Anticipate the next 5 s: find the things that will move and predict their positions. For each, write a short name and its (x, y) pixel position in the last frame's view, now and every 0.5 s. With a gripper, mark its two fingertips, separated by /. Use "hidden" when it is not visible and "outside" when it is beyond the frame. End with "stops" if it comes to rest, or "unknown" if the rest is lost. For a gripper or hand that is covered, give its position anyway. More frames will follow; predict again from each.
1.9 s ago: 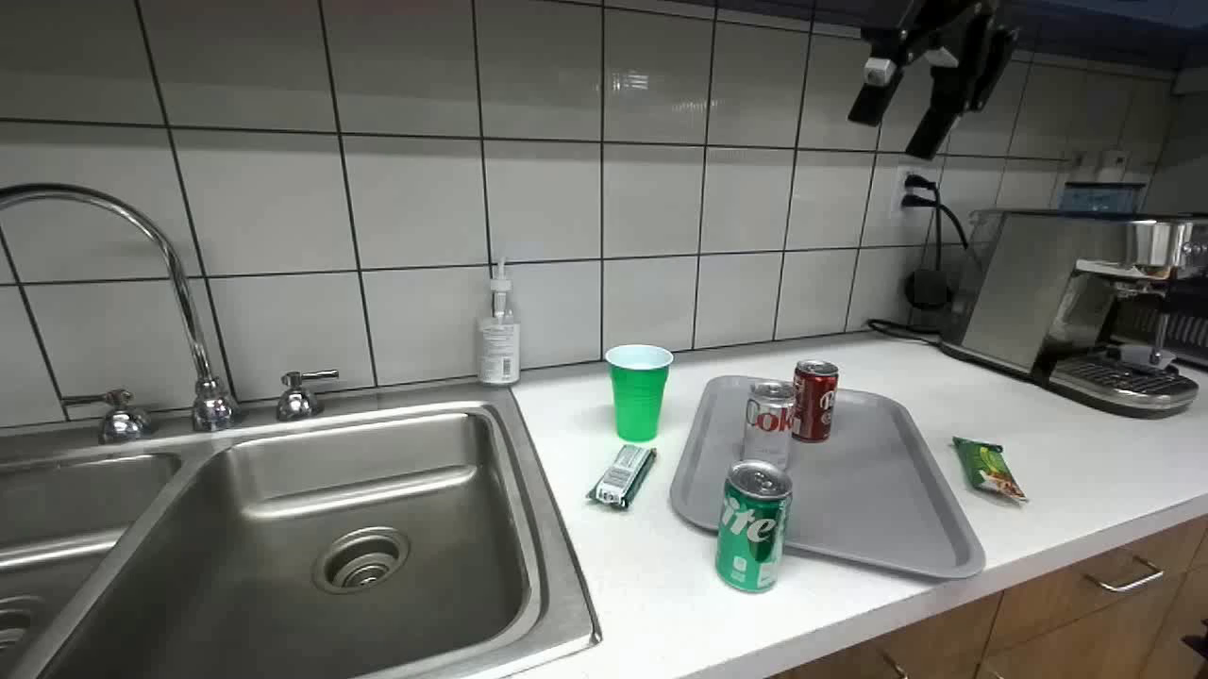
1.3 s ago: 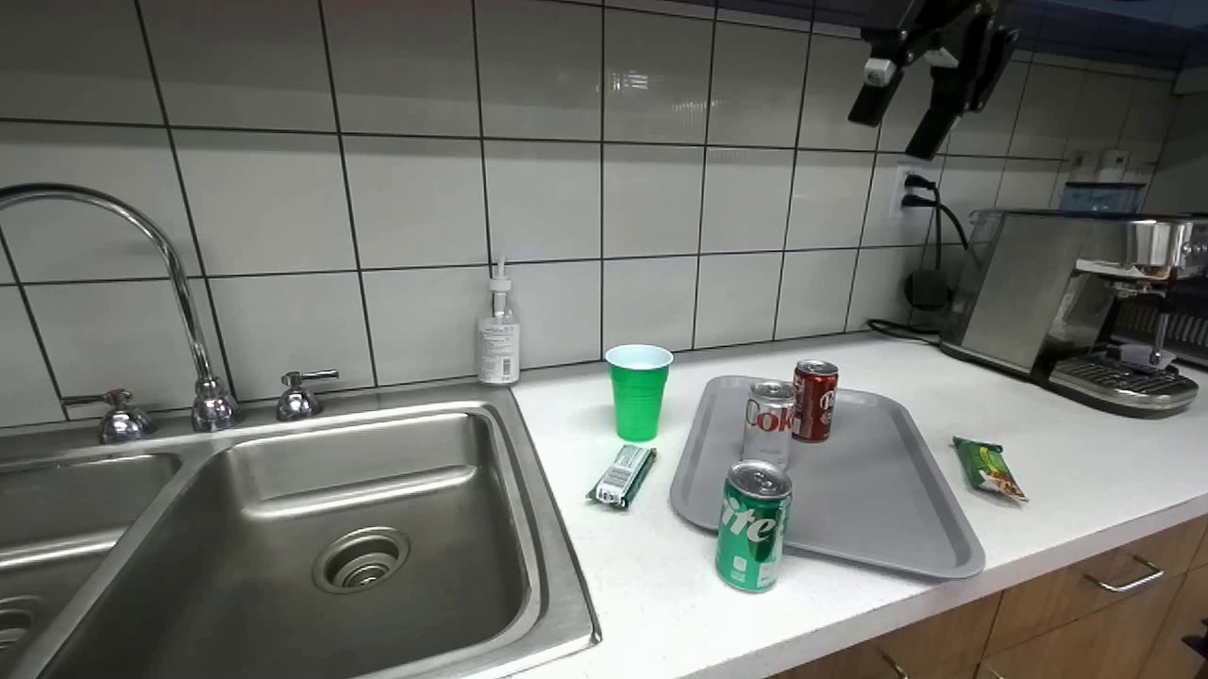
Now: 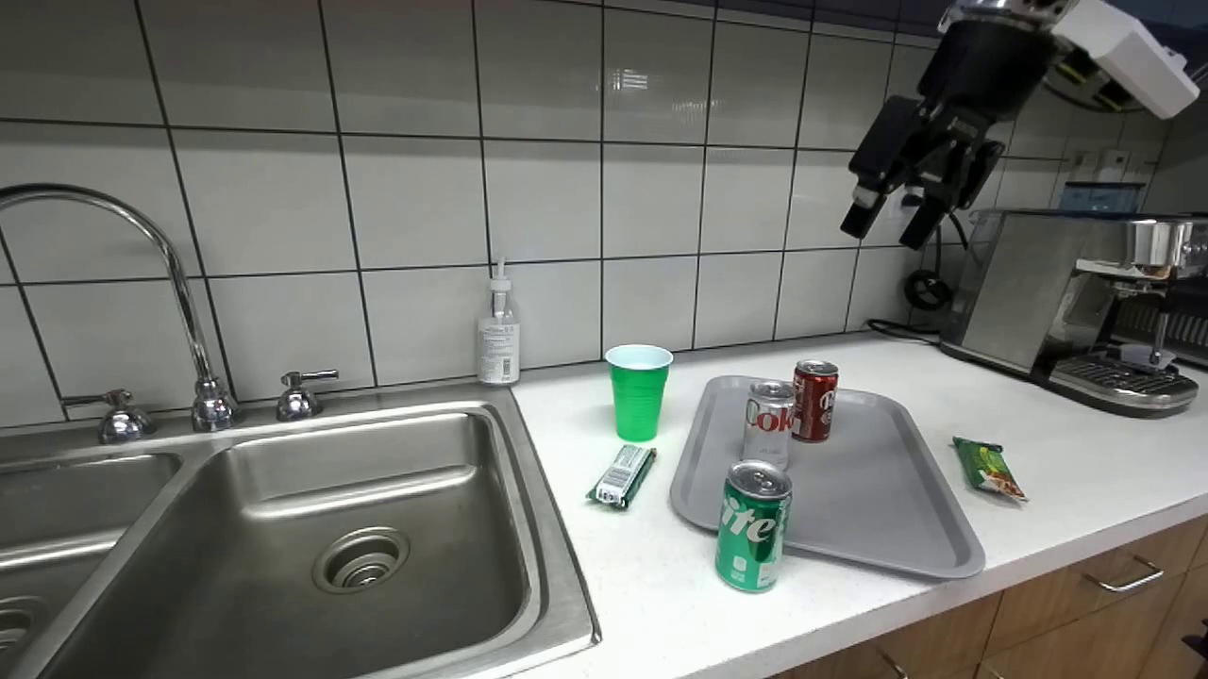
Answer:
silver Diet Coke can: (768, 424) (768, 424) (768, 424) (768, 424) (768, 424) (768, 424) (768, 424) (768, 424) (767, 424) (757, 412) (764, 395)
gripper: (906, 244)/(856, 235) (894, 283)/(843, 282) (884, 324)/(834, 327) (858, 356)/(808, 364) (839, 379)/(791, 390) (819, 390)/(773, 402) (803, 393)/(759, 408) (791, 396)/(749, 412) (778, 402)/(749, 413) (766, 392)/(737, 402) (772, 369)/(743, 380)

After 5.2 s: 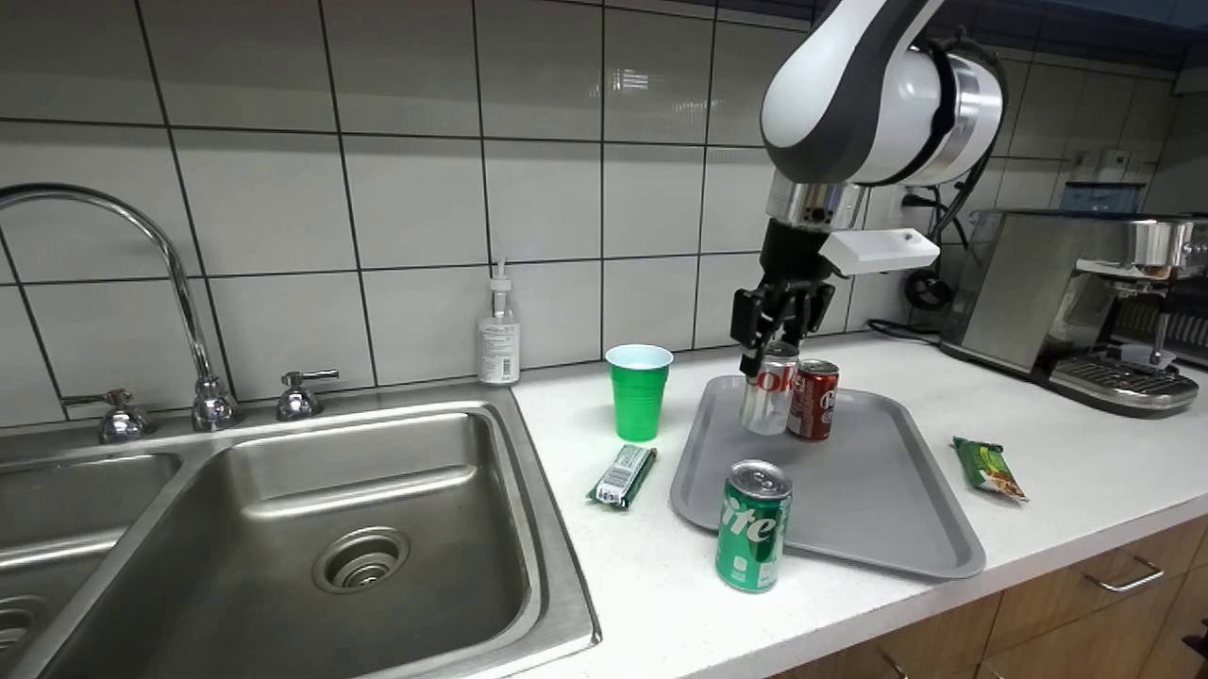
silver Diet Coke can: (768, 389) (800, 383) (853, 379) (902, 370) (949, 361) (988, 351) (1017, 348) (1039, 349) (1026, 365) (1011, 382) (1000, 395)
gripper: (780, 364)/(750, 374) (811, 354)/(780, 365) (866, 351)/(833, 361) (919, 344)/(882, 352) (969, 336)/(927, 341) (1017, 327)/(968, 330) (1045, 325)/(994, 326) (1068, 330)/(1016, 331) (1055, 349)/(1005, 349) (1032, 368)/(984, 366) (1026, 379)/(978, 377)

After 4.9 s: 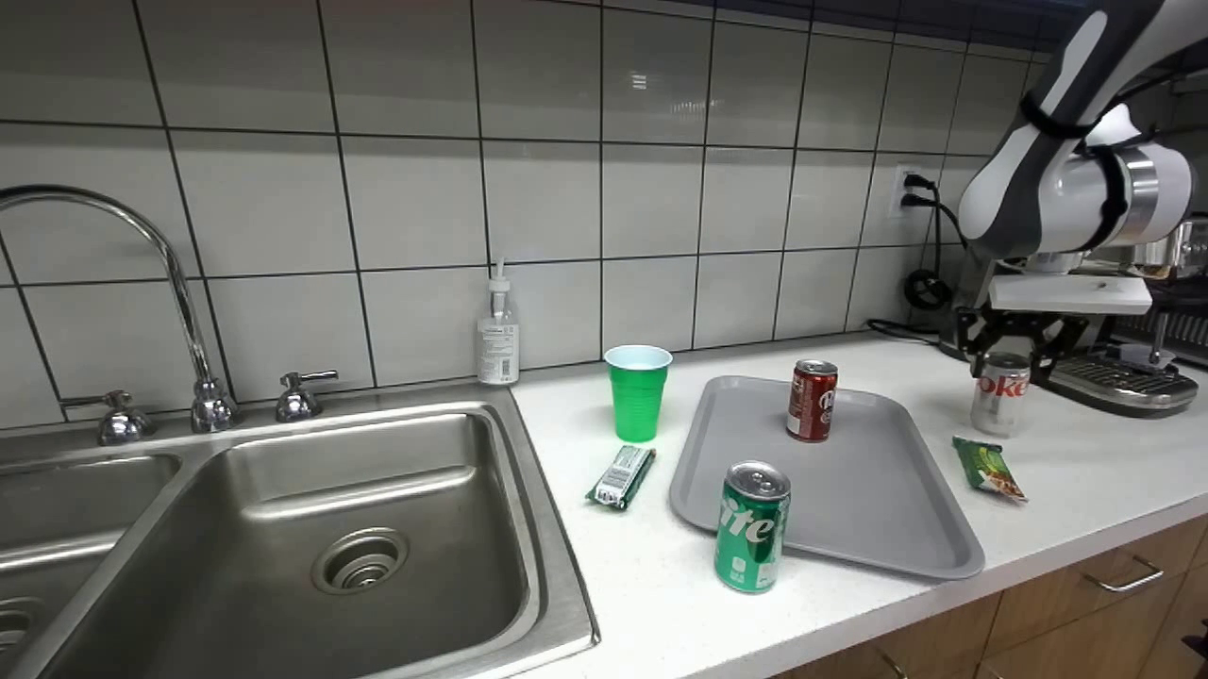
gripper: (1026, 377)/(978, 375) (1031, 377)/(971, 376) (1030, 358)/(959, 356) (995, 336)/(928, 333) (952, 326)/(888, 323) (899, 330)/(839, 327) (861, 339)/(802, 336) (849, 354)/(790, 352) (849, 372)/(790, 370) (843, 379)/(786, 377) (829, 385)/(791, 384)

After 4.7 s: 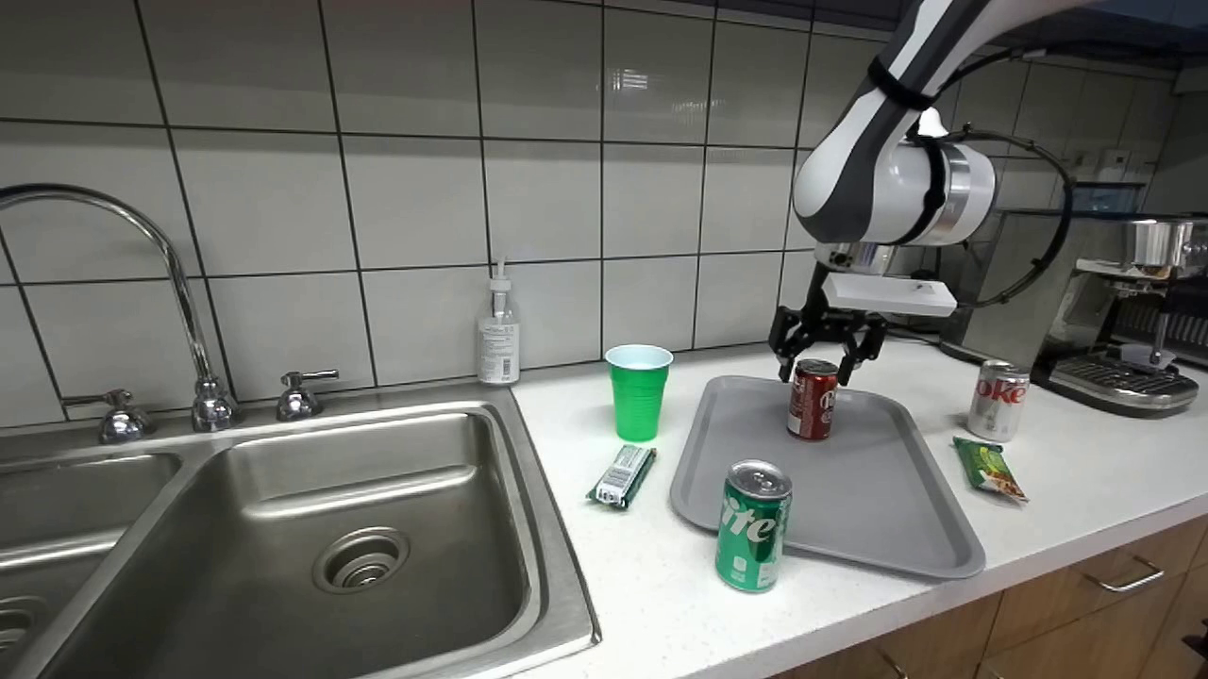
dark red soda can: (812, 400) (810, 398) (820, 378) (830, 356) (849, 338) (892, 331) (914, 330) (925, 338) (930, 348) (928, 357) (924, 366)
gripper: (839, 381)/(786, 380) (829, 384)/(790, 383) (826, 372)/(788, 371) (834, 342)/(796, 341) (870, 323)/(831, 320) (915, 316)/(875, 313) (938, 316)/(897, 313) (950, 325)/(909, 323) (953, 336)/(913, 333) (951, 344)/(912, 342) (948, 353)/(909, 351)

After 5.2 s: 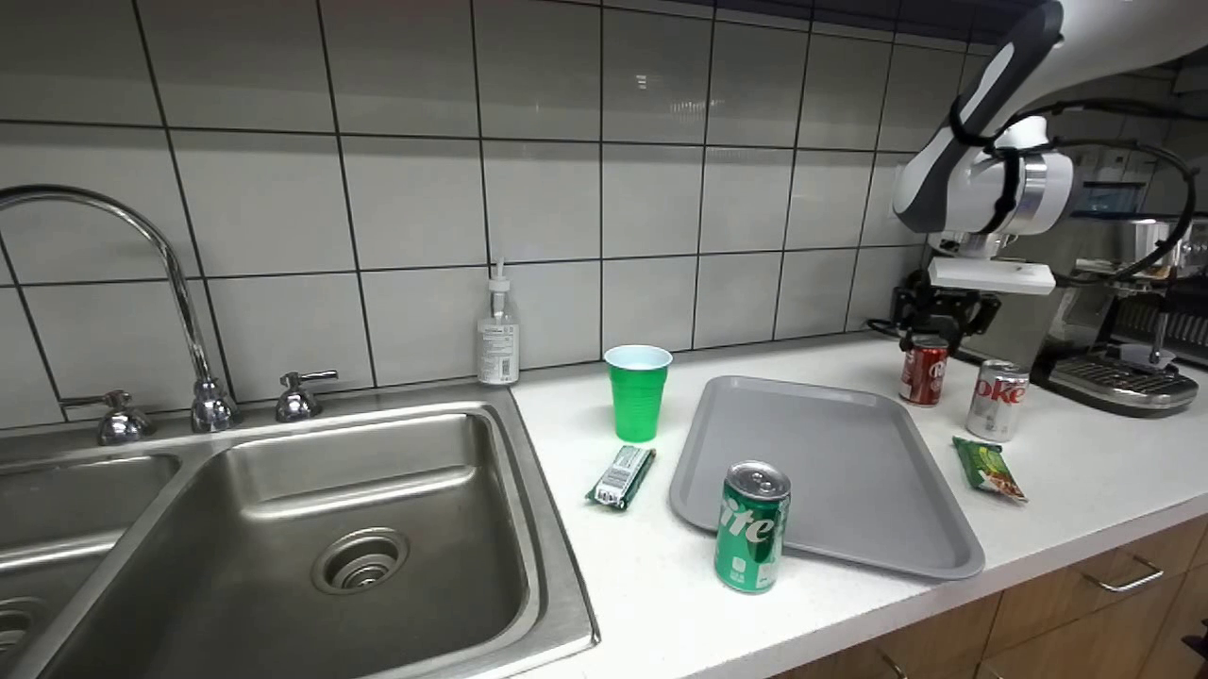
gripper: (949, 353)/(906, 350) (958, 336)/(900, 333) (958, 320)/(901, 317) (963, 314)/(904, 310) (967, 313)/(906, 309) (974, 319)/(910, 314) (990, 344)/(921, 339) (1016, 378)/(941, 373) (1042, 409)/(962, 404) (1074, 432)/(988, 426) (1084, 454)/(996, 447)

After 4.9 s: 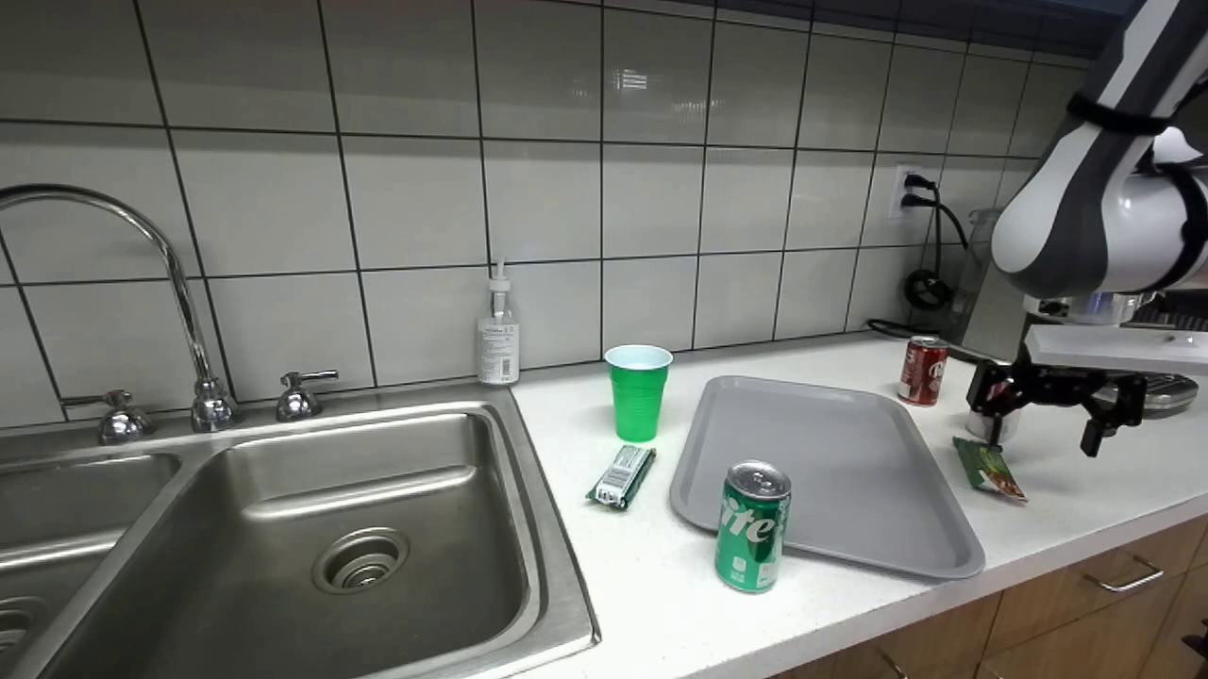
green granola bar packet: (987, 468) (987, 468) (987, 468) (987, 468) (987, 468) (987, 468) (990, 469) (1004, 473) (1002, 471) (990, 449) (969, 431)
gripper: (1083, 451)/(996, 444) (1083, 467)/(995, 461) (1074, 463)/(988, 457) (1064, 458)/(981, 454) (1050, 458)/(969, 453) (1043, 459)/(963, 456) (1034, 461)/(961, 458) (1011, 467)/(979, 466) (1009, 466)/(978, 464) (992, 444)/(962, 442) (975, 424)/(945, 422)

